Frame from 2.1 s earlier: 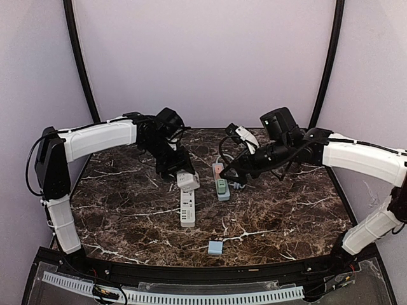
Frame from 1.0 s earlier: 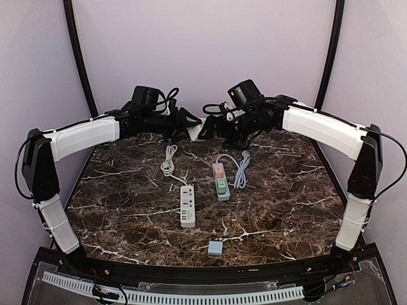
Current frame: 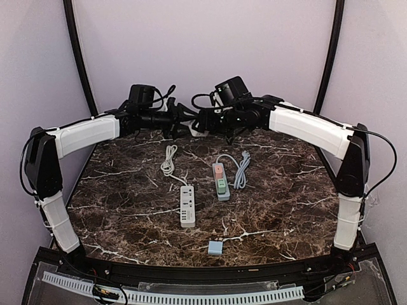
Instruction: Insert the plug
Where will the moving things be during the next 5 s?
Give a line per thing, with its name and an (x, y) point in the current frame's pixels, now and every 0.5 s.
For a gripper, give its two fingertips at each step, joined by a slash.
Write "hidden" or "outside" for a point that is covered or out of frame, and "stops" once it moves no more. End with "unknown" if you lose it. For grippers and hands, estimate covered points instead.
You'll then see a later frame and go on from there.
white cube adapter: (199, 127) (200, 126) (200, 125) (195, 123) (188, 127) (187, 127) (190, 132) (191, 142) (187, 146) stops
robot's left gripper: (194, 129)/(200, 118) (192, 129)/(201, 112) (177, 120)/(189, 104) (148, 127)/(165, 135) (162, 127)/(170, 152) (182, 134)/(190, 157) (174, 136)/(178, 164) (174, 135)/(169, 159) (180, 139)/(172, 158) (180, 141)/(176, 154) (181, 137)/(178, 151)
robot's right gripper: (193, 127)/(208, 132) (192, 125)/(206, 127) (196, 128)/(210, 130) (194, 126)/(206, 129) (188, 131)/(199, 134) (187, 131)/(198, 134) (188, 135)/(199, 136) (196, 153)/(201, 146) (190, 157)/(193, 146) (187, 157)/(190, 146) (183, 156)/(190, 142)

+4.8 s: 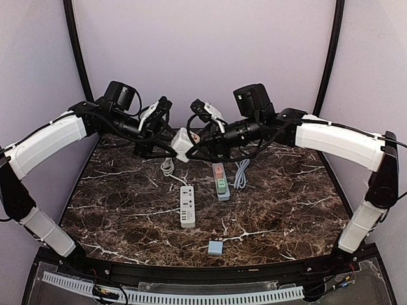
white cube adapter: (185, 144) (188, 143) (186, 136) (189, 141) (193, 146) (194, 150) (194, 151) (194, 152) (193, 156) (200, 162) (202, 167)
robot's left gripper: (180, 140)/(176, 154) (182, 138)/(181, 153) (178, 131)/(181, 146) (181, 134)/(184, 149) (185, 139)/(187, 154) (186, 143)/(188, 158) (187, 144)/(189, 159) (187, 145)/(189, 161) (174, 144)/(181, 171) (148, 135)/(164, 158) (111, 126)/(137, 132)
robot's right gripper: (187, 156)/(190, 145) (188, 156)/(198, 141) (202, 121)/(220, 127) (190, 134)/(210, 145) (184, 143)/(204, 153) (184, 145)/(201, 153) (185, 147)/(201, 154) (187, 151)/(200, 156) (187, 156)/(200, 160) (193, 162)/(207, 166) (197, 165)/(212, 169)

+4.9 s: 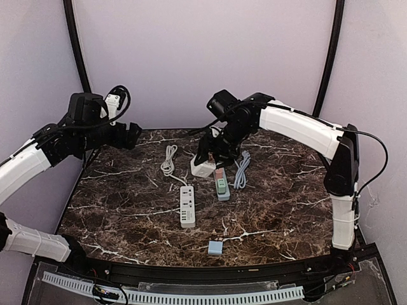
white cube adapter: (203, 165) (197, 176) (193, 183) (192, 185) (193, 184) (195, 184) (198, 186) (202, 188) stops
white power strip: (188, 206) (188, 206) (188, 206) (188, 206) (188, 206) (189, 206) (193, 207) (198, 207) stops
robot's left gripper: (116, 124)/(141, 131) (100, 145)/(125, 149) (106, 157)/(130, 161) (112, 164)/(135, 169) (113, 167)/(135, 171) (113, 167)/(134, 171) (113, 168)/(134, 172) (114, 170)/(136, 174) (116, 171)/(137, 176) (118, 169)/(139, 174) (120, 171)/(141, 176)
robot's right gripper: (196, 165)/(211, 169) (192, 173)/(208, 178) (186, 185)/(202, 190) (185, 184)/(200, 188) (186, 181)/(201, 185) (186, 184)/(201, 188) (186, 185)/(201, 188) (195, 187)/(211, 189) (194, 190)/(210, 191) (194, 191)/(209, 192) (193, 194)/(208, 194)

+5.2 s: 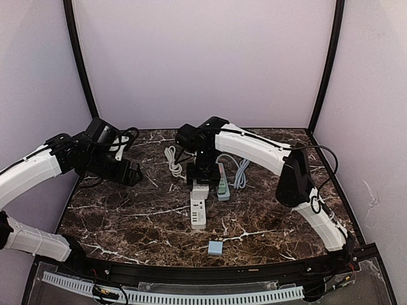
robot's left gripper: (122, 172)/(142, 178) (123, 172)/(142, 177) (122, 171)/(142, 176) (131, 171)/(147, 174) (145, 178)/(158, 182) (144, 184)/(157, 187) (135, 187)/(147, 183) (126, 191)/(137, 185) (124, 192)/(135, 186) (125, 192)/(136, 187) (126, 193)/(138, 188)
robot's right gripper: (193, 193)/(208, 194) (189, 192)/(205, 192) (174, 178)/(199, 181) (188, 169)/(213, 171) (211, 203)/(233, 196) (210, 232)/(225, 216) (211, 259)/(218, 237) (222, 263)/(224, 240) (225, 264)/(224, 241) (214, 261)/(215, 243) (216, 259)/(218, 245)

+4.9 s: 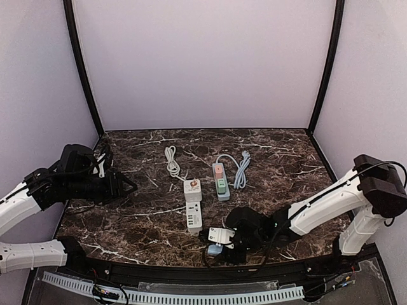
light blue plug: (216, 248) (214, 250) (211, 245) (196, 225) (181, 197) (169, 181) (162, 174) (166, 169) (178, 163) (186, 162) (184, 171)
robot's left gripper: (126, 193)/(137, 188) (127, 194)/(140, 189) (125, 190)/(140, 183) (122, 184)/(142, 175) (138, 174)/(153, 162) (151, 172)/(160, 160) (155, 173)/(161, 161) (163, 172)/(165, 169) (174, 166)/(177, 162) (186, 163)/(190, 159) (182, 172)/(188, 169)
robot's right gripper: (215, 259)/(217, 244) (214, 258)/(216, 247) (212, 253)/(214, 243) (194, 233)/(197, 222) (180, 206)/(183, 193) (166, 187)/(170, 173) (160, 181)/(164, 168) (162, 178)/(166, 164) (167, 172)/(178, 145) (197, 150)/(219, 123) (242, 136)/(266, 124)

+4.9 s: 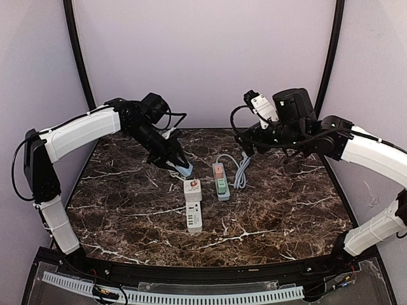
light blue plug: (184, 168) (188, 186) (194, 203) (193, 203) (193, 204) stops
robot's left gripper: (182, 170)/(188, 168) (185, 188)/(191, 186) (192, 203)/(199, 202) (190, 201)/(197, 200) (189, 203)/(196, 202) (191, 205)/(198, 204) stops
robot's right gripper: (236, 137)/(260, 123) (277, 127)/(301, 123) (284, 127)/(307, 128) (291, 142)/(315, 141) (294, 145)/(317, 144) (294, 150)/(318, 148) (294, 152)/(317, 149) (293, 155)/(316, 151) (292, 156)/(315, 152) (291, 158)/(314, 153) (289, 160)/(312, 154)

